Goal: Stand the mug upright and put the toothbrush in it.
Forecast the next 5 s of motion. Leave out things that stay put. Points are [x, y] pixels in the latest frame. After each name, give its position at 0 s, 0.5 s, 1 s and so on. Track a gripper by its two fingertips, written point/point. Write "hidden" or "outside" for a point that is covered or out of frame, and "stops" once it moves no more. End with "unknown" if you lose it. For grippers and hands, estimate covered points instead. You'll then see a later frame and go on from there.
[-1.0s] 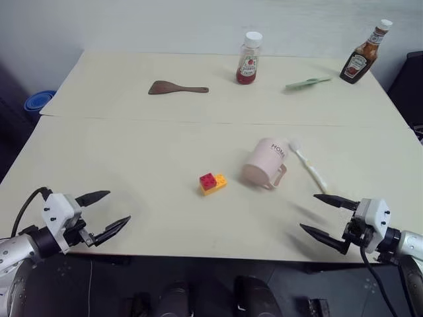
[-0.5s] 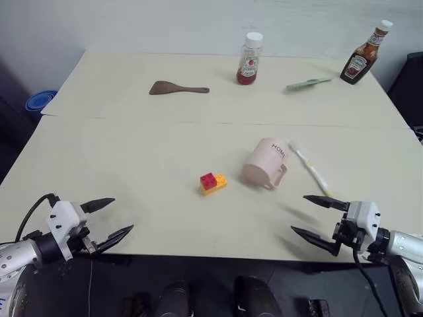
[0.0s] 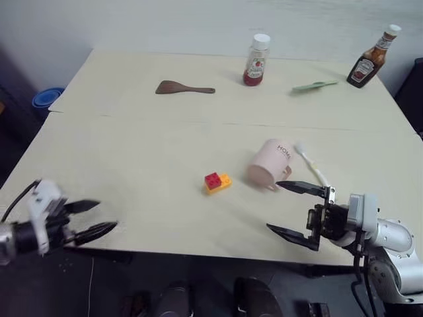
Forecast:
red and yellow toy bricks: [213, 183] [213, 183] [176, 165] [100, 165] [71, 187] [74, 186] [62, 191] stops
pink mug: [266, 163] [266, 163] [266, 163] [266, 163] [266, 163] [266, 163] [264, 162] [257, 160] [250, 170] [212, 162] [220, 170]
left gripper: [101, 202]/[118, 223] [204, 168]/[215, 193] [169, 156]/[182, 172] [97, 160]/[113, 169] [80, 177]/[98, 186] [113, 153]/[129, 187] [159, 174]/[169, 206] [162, 182]/[174, 215] [160, 182]/[173, 214] [147, 174]/[165, 201] [139, 182]/[157, 208]
right gripper: [275, 183]/[266, 224] [293, 190]/[282, 226] [287, 187]/[275, 223] [275, 184]/[265, 222] [279, 180]/[268, 217] [321, 185]/[305, 211] [303, 176]/[284, 187] [270, 167]/[265, 170] [263, 159]/[261, 164] [226, 139]/[222, 143] [263, 150]/[258, 172]

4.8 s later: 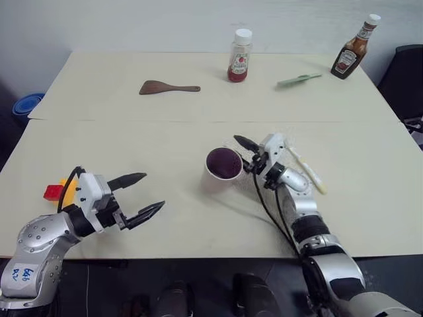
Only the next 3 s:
white and yellow toothbrush: [309, 168] [309, 168] [309, 168] [306, 166] [266, 114] [233, 116] [229, 146]
left gripper: [147, 174]/[165, 201] [127, 193]/[145, 220] [147, 182]/[163, 212] [164, 174]/[178, 207] [158, 168]/[175, 198] [156, 161]/[174, 190] [139, 171]/[158, 199]
right gripper: [233, 136]/[235, 155] [307, 172]/[292, 197] [307, 164]/[294, 182] [307, 158]/[298, 167] [267, 115]/[259, 122] [234, 110]/[227, 118] [254, 138]/[248, 161]

